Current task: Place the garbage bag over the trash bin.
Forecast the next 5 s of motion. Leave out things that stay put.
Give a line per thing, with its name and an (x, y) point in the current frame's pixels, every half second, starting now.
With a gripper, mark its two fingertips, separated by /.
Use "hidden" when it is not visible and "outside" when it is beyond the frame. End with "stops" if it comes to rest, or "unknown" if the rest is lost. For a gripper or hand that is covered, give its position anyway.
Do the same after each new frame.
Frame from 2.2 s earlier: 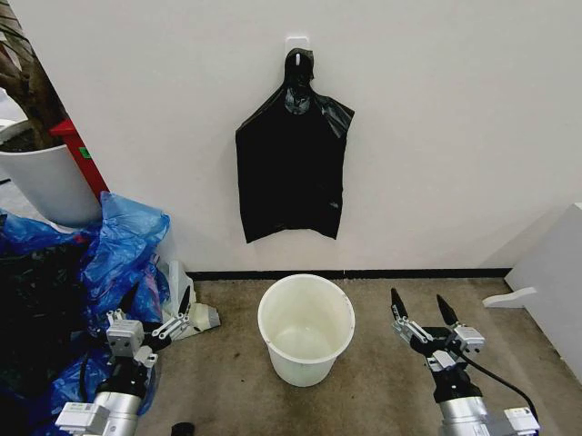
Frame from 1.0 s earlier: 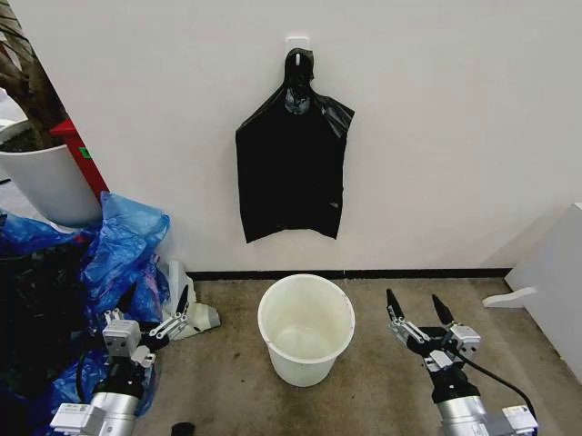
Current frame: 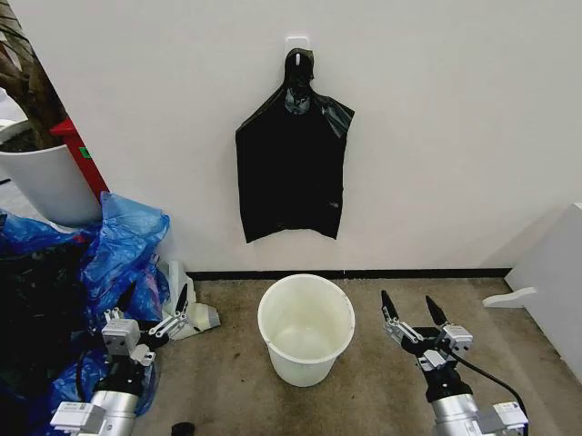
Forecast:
robot's left gripper: (134, 284)/(182, 287) (134, 282)/(182, 285) (134, 276)/(182, 278) (134, 260)/(182, 262) (124, 253)/(172, 257) (124, 257)/(173, 260) stops
robot's right gripper: (423, 294)/(386, 292) (419, 297)/(383, 296) (406, 288)/(372, 286) (340, 256)/(318, 249) (304, 211)/(291, 196) (297, 159)/(290, 133) (302, 130)/(298, 96) (299, 118)/(294, 83) (296, 112)/(291, 76) (291, 100)/(285, 70) (290, 91)/(289, 81)

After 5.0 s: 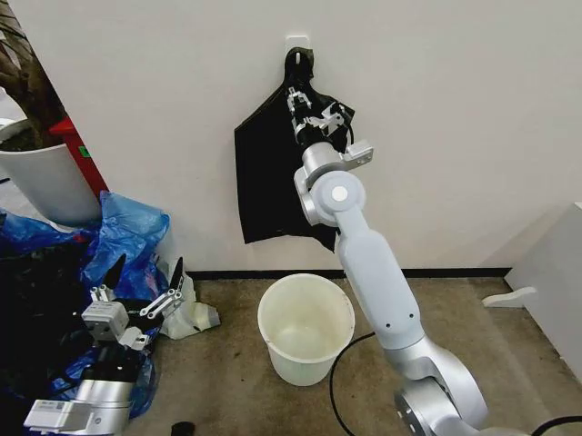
black garbage bag: (292, 163) (292, 162) (289, 160) (290, 164) (291, 167) (293, 171) (294, 178) (293, 176) (296, 170) stops
robot's left gripper: (124, 258)/(177, 261) (118, 256)/(173, 258) (116, 253)/(173, 255) (118, 251)/(173, 254) (121, 249)/(176, 252) (127, 252)/(182, 256) (128, 252)/(184, 256) (128, 251)/(183, 256) (130, 248)/(185, 254) (152, 222)/(202, 234) (178, 177)/(225, 198)
robot's right gripper: (290, 91)/(289, 81) (289, 84)/(289, 84) (288, 78)/(287, 78) (279, 119)/(279, 119) (288, 165)/(288, 164) (302, 229)/(302, 229) (302, 267)/(302, 267) (307, 229)/(307, 229) (303, 225)/(303, 225) (299, 221)/(299, 221) (294, 227)/(294, 227)

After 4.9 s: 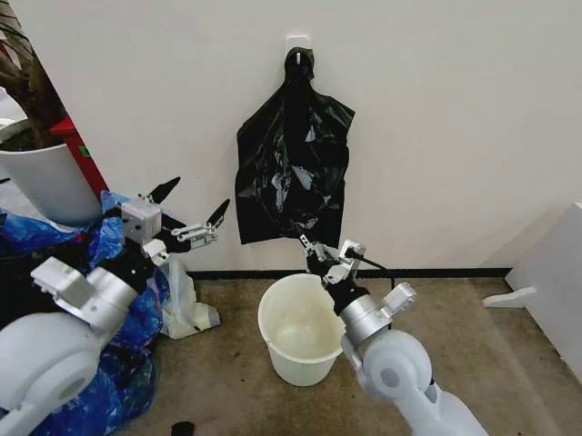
robot's left gripper: (178, 182)/(224, 202) (174, 163)/(219, 183) (190, 154)/(228, 172) (234, 150)/(269, 166) (251, 148)/(286, 161) (262, 164)/(297, 176) (255, 165)/(288, 174) (249, 156)/(283, 165) (245, 158)/(264, 163) (242, 153)/(242, 154) (228, 149)/(228, 149)
robot's right gripper: (298, 226)/(298, 226) (270, 231)/(270, 231) (274, 226)/(274, 226) (284, 224)/(284, 224) (286, 228)/(286, 228) (289, 228)/(289, 228) (298, 228)/(298, 228) (305, 227)/(305, 227) (310, 225)/(310, 225) (312, 224)/(312, 224) (315, 230)/(314, 230)

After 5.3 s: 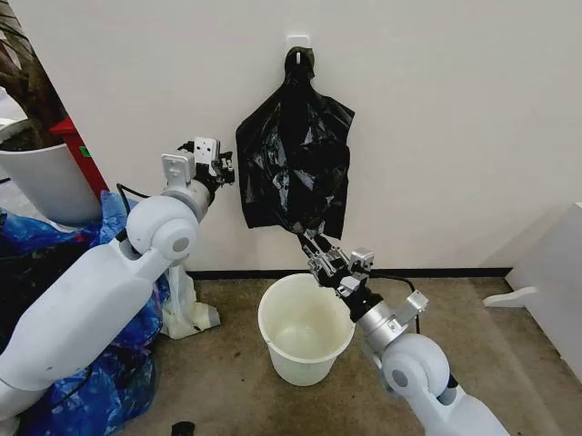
black garbage bag: (295, 166) (297, 169) (304, 175) (299, 173) (294, 170) (290, 169) (289, 169) (293, 169) (299, 171) (302, 175) (305, 177)
robot's left gripper: (227, 152)/(228, 152) (226, 152)/(226, 152) (218, 161)/(218, 161) (222, 161)/(223, 161) (224, 167)/(234, 169) (211, 183)/(243, 193) (216, 197)/(257, 210) (223, 194)/(264, 207) (235, 188)/(275, 202) (240, 154)/(280, 167) (270, 142)/(309, 157)
robot's right gripper: (308, 234)/(301, 236) (333, 225)/(307, 230) (342, 244)/(313, 247) (346, 292)/(319, 291) (388, 220)/(353, 219) (348, 181)/(310, 180) (335, 171)/(310, 170) (339, 162)/(334, 162) (339, 155)/(339, 155) (341, 163)/(341, 163) (347, 165)/(347, 165)

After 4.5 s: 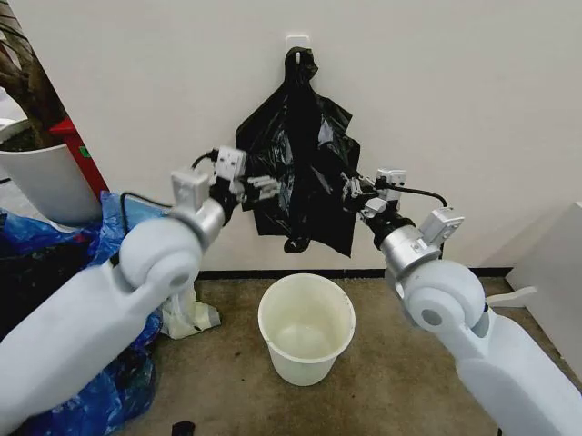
black garbage bag: (302, 175) (305, 177) (308, 179) (318, 183) (320, 184) (295, 180) (288, 177) (286, 178) (284, 178) (281, 175) (291, 176)
robot's left gripper: (240, 154)/(280, 167) (270, 142)/(309, 157) (250, 141)/(288, 155) (256, 140)/(285, 152) (266, 152)/(274, 154) (267, 152)/(268, 152) (266, 148)/(266, 148) (269, 151)/(269, 151) (260, 153)/(261, 153) (258, 151)/(258, 151) (253, 153)/(253, 153)
robot's right gripper: (341, 163)/(341, 163) (347, 165)/(347, 165) (352, 169)/(352, 169) (379, 169)/(379, 169) (391, 162)/(388, 162) (390, 167)/(389, 167) (356, 185)/(343, 184) (358, 181)/(324, 176) (360, 187)/(325, 182) (340, 180)/(325, 178) (341, 175)/(341, 175)

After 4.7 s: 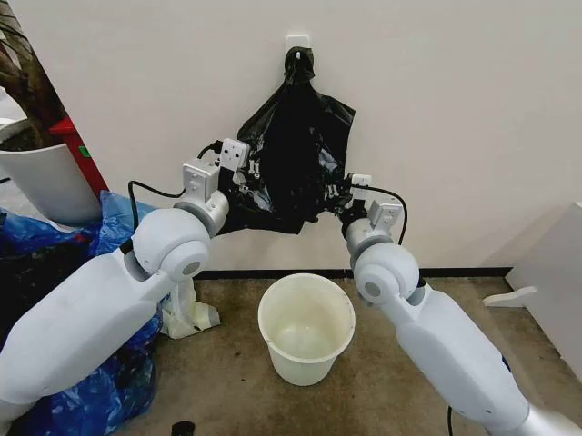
black garbage bag: (280, 173) (298, 178) (316, 183) (334, 211) (331, 220) (322, 231) (313, 245) (304, 259) (304, 275) (307, 292) (309, 304)
robot's left gripper: (258, 151)/(258, 151) (245, 164)/(246, 164) (269, 168)/(270, 168) (286, 224)/(286, 224) (311, 186)/(311, 186) (303, 195)/(303, 195) (285, 206)/(285, 206) (278, 218)/(278, 218) (300, 224)/(300, 224) (286, 258)/(286, 258) (273, 299)/(273, 299)
robot's right gripper: (336, 177)/(328, 176) (348, 190)/(348, 190) (370, 171)/(370, 171) (378, 198)/(378, 198) (379, 164)/(379, 164) (358, 196)/(358, 196) (347, 221)/(347, 221) (334, 251)/(334, 251) (352, 239)/(352, 239) (338, 282)/(338, 282) (351, 302)/(351, 302)

